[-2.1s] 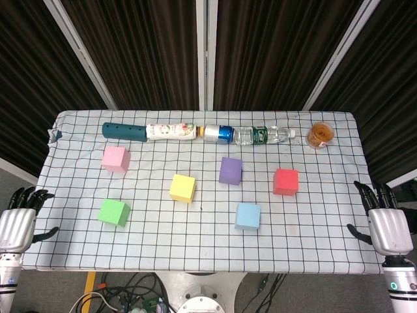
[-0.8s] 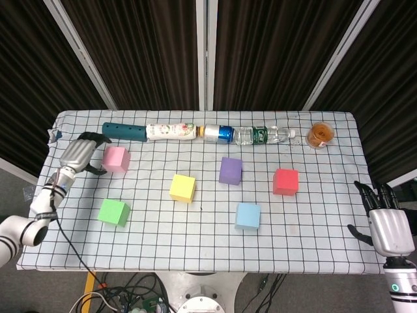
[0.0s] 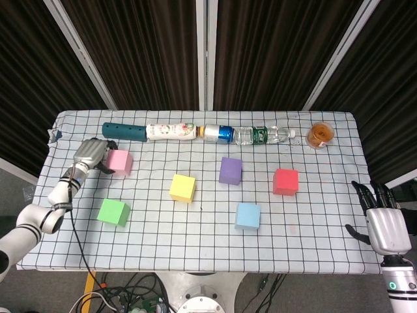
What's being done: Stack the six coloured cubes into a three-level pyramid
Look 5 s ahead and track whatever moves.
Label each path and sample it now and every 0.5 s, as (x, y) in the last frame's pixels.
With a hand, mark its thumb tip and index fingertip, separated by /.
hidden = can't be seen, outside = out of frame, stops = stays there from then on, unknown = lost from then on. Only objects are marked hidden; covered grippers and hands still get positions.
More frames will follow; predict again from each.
pink cube: (119, 162) (142, 180) (156, 184) (164, 187) (166, 187) (169, 188) stops
yellow cube: (182, 188) (182, 188) (182, 188) (188, 190) (188, 190) stops
left robot hand: (114, 172)/(117, 148) (135, 189)/(141, 165) (150, 194)/(154, 169) (160, 197)/(164, 172) (163, 198)/(166, 173) (166, 198)/(169, 174) (167, 198)/(171, 174) (167, 199)/(172, 171) (167, 200)/(174, 166) (148, 190)/(154, 153) (110, 188)/(113, 153)
right robot hand: (346, 226)/(352, 181) (348, 227)/(355, 183) (349, 228)/(356, 185) (350, 228)/(358, 185) (351, 228)/(358, 185) (352, 228)/(360, 185) (352, 229)/(360, 185) (353, 228)/(361, 185) (353, 227)/(361, 185) (333, 215)/(336, 173) (276, 189)/(274, 147)

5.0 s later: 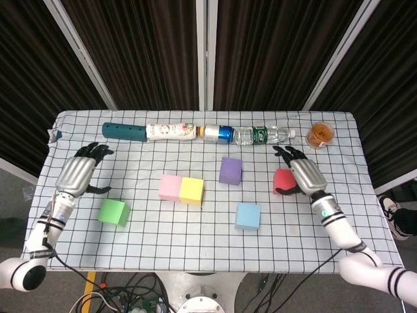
purple cube: (231, 171) (231, 171) (229, 171) (226, 178) (222, 191) (214, 193) (212, 194) (213, 192) (211, 192) stops
left robot hand: (110, 188)/(113, 153) (113, 193)/(117, 158) stops
right robot hand: (276, 189)/(274, 147) (242, 181)/(238, 146) (227, 181)/(224, 152) (223, 186)/(219, 162) (220, 200)/(213, 176) (214, 203)/(207, 178) (211, 204)/(204, 178) (211, 202)/(205, 177) (209, 203)/(202, 177) stops

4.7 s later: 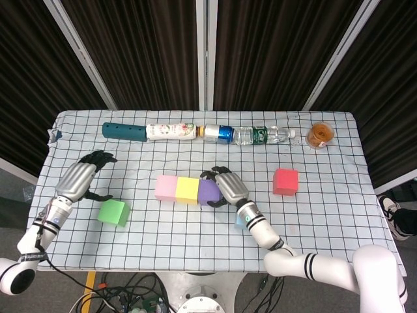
left robot hand: (112, 196)/(117, 160) (113, 196)/(117, 161) (113, 196)/(118, 160) (113, 197)/(119, 161) (113, 197)/(118, 161) (113, 197)/(118, 161) (112, 197)/(118, 161) (107, 205)/(115, 170) (103, 217)/(113, 182) (105, 224)/(115, 191) (109, 224)/(118, 197)
right robot hand: (208, 203)/(201, 177) (207, 203)/(200, 175) (209, 204)/(201, 171) (211, 203)/(203, 170) (209, 201)/(202, 168) (207, 201)/(200, 167) (207, 202)/(201, 166) (231, 192)/(228, 151) (262, 181)/(266, 137) (274, 181)/(280, 136) (276, 183)/(281, 139)

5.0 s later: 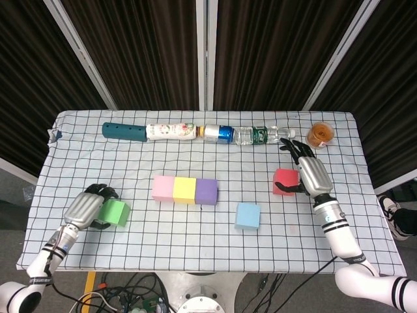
green cube: (114, 213) (125, 195) (144, 183) (163, 181) (166, 181) (166, 181) (166, 181) (166, 177) (168, 179) stops
left robot hand: (109, 224)/(118, 197) (122, 206)/(127, 179) (142, 194)/(145, 167) (160, 192)/(167, 165) (163, 193)/(175, 161) (159, 193)/(176, 164) (161, 191)/(175, 167) (164, 188)/(173, 163) (168, 190)/(175, 164) stops
right robot hand: (276, 183)/(281, 139) (280, 182)/(286, 138) (284, 181)/(292, 137) (290, 181)/(299, 136) (294, 180)/(304, 135) (295, 179)/(306, 134) stops

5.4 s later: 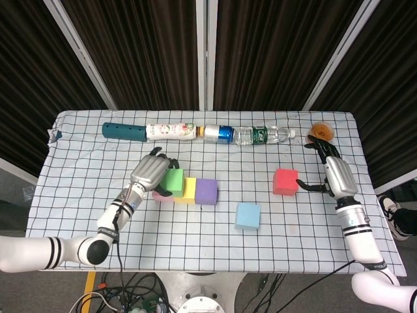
red cube: (285, 182) (285, 182) (285, 182) (285, 182) (285, 182) (276, 180) (250, 175) (215, 176) (206, 180) (203, 183) (203, 183)
left robot hand: (171, 194)/(179, 168) (172, 195)/(181, 164) (167, 192)/(178, 155) (145, 184)/(150, 143) (121, 181)/(122, 140) (118, 184)/(119, 143) (113, 185)/(112, 143) (112, 185)/(111, 143) (110, 185)/(110, 144) (109, 185)/(108, 144) (108, 185)/(106, 143)
right robot hand: (296, 180)/(308, 136) (297, 180)/(309, 136) (299, 183)/(310, 140) (304, 190)/(311, 149) (301, 194)/(306, 152) (284, 189)/(284, 156) (256, 184)/(252, 156) (222, 185)/(216, 156) (213, 192)/(206, 157) (212, 198)/(203, 157) (213, 198)/(200, 159)

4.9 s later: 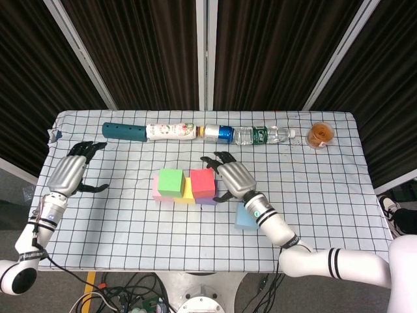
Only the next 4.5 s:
red cube: (203, 183) (203, 183) (203, 183) (204, 183) (198, 183) (196, 183) (194, 184) stops
right robot hand: (213, 199)/(201, 158) (213, 195)/(199, 161) (208, 196)/(192, 164) (206, 194)/(194, 166) (200, 195)/(190, 166) (198, 196)/(188, 167) (197, 197)/(186, 168) stops

